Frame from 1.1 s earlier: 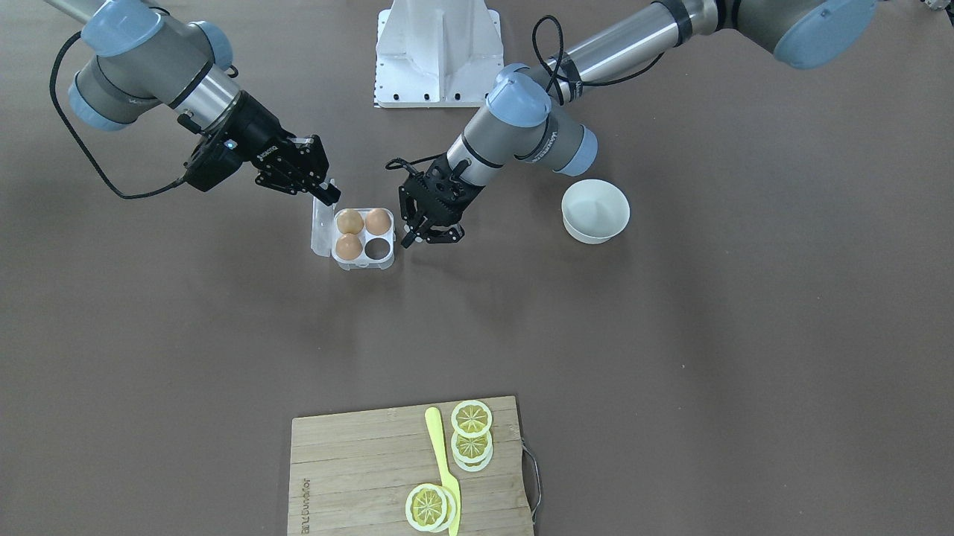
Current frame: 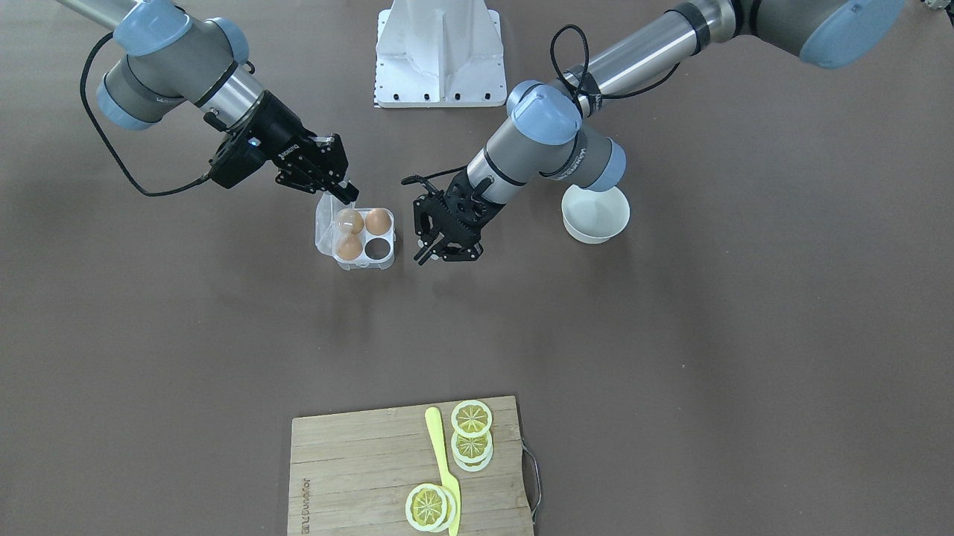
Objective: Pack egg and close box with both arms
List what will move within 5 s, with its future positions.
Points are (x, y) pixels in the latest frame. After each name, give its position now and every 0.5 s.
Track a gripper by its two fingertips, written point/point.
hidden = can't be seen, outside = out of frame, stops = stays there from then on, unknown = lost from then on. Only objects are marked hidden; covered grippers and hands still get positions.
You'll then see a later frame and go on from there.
robot's left gripper: (419, 260)/(418, 259) (493, 273)/(470, 247) (576, 274)/(549, 242) (636, 281)/(602, 241) (717, 297)/(674, 256) (851, 313)/(801, 281) outside/(936, 285) outside outside outside outside
robot's right gripper: (354, 199)/(349, 201) (367, 205)/(361, 208) (387, 209)/(381, 212) (398, 212)/(387, 217) (375, 223)/(331, 232) (261, 260)/(203, 261) (83, 265)/(9, 270) outside outside outside outside

